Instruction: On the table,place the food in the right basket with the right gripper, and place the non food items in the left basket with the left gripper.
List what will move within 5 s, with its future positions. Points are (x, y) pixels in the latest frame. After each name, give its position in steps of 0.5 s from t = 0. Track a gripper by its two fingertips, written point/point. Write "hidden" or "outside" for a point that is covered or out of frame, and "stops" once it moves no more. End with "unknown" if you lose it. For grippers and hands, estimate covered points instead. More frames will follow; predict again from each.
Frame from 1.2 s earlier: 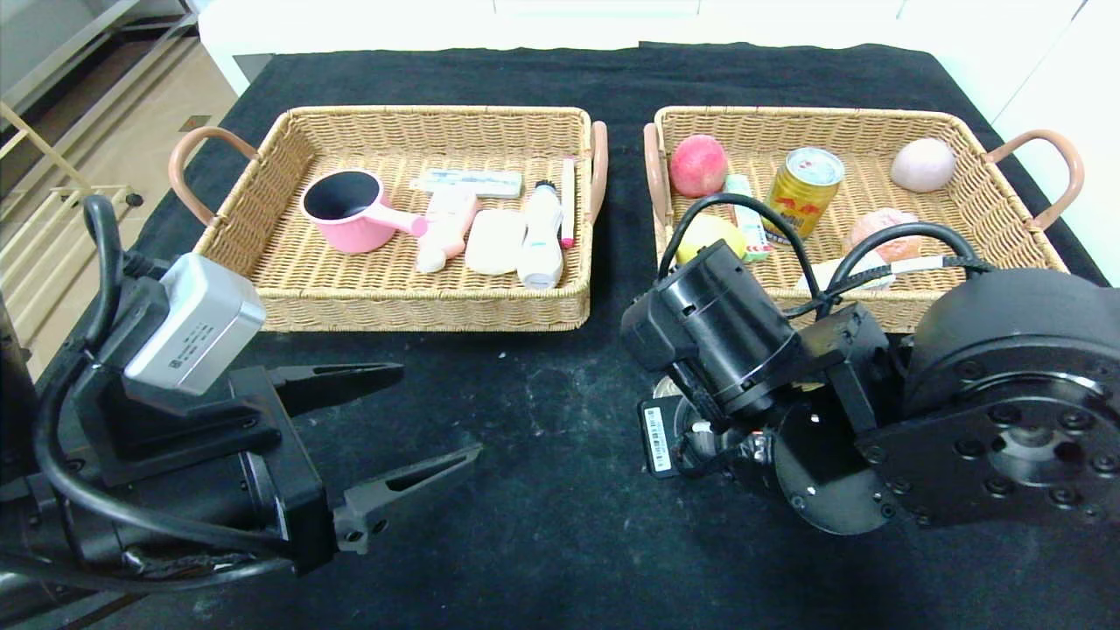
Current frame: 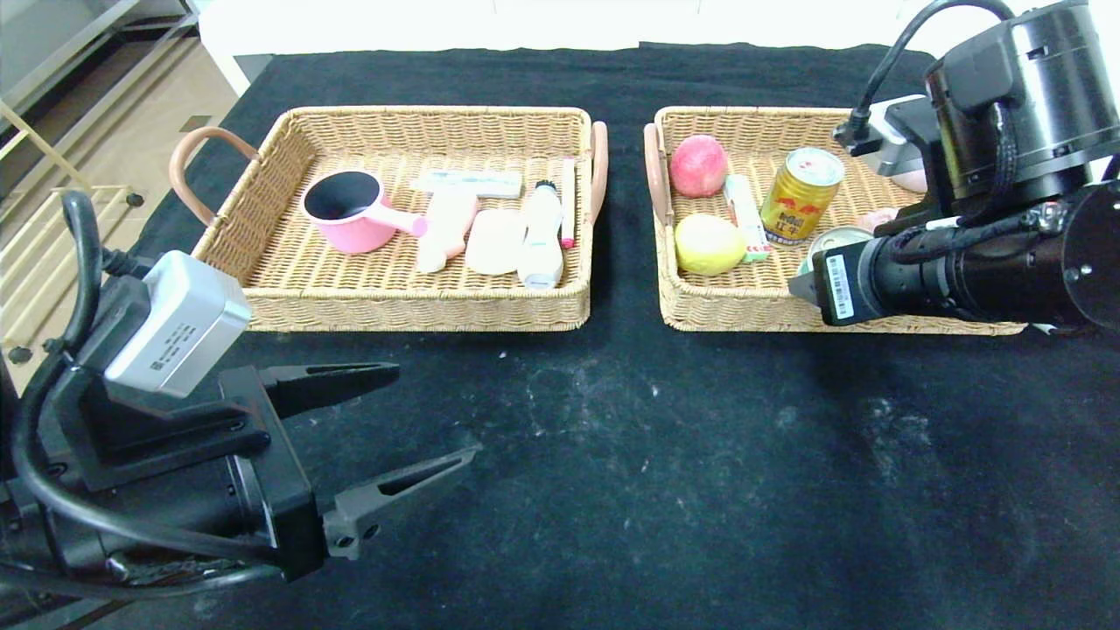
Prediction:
small teal-labelled tin can: (840, 257) (884, 221) (879, 213) (841, 255) (822, 245) stops
robot's left gripper: (395, 374)/(463, 458) (397, 376)/(466, 460) (399, 379)/(468, 462) (399, 379)/(468, 462) (401, 380)/(469, 464) (397, 372)/(467, 454) (345, 348)/(429, 410) (185, 388)/(282, 442) outside/(46, 623) outside outside
robot's right gripper: (800, 285)/(872, 269) (845, 245)/(918, 234) (840, 226)/(910, 219) (817, 232)/(893, 224) (806, 240)/(894, 229) (814, 266)/(910, 250) (868, 310)/(965, 280) (1012, 395)/(1104, 345) outside outside outside

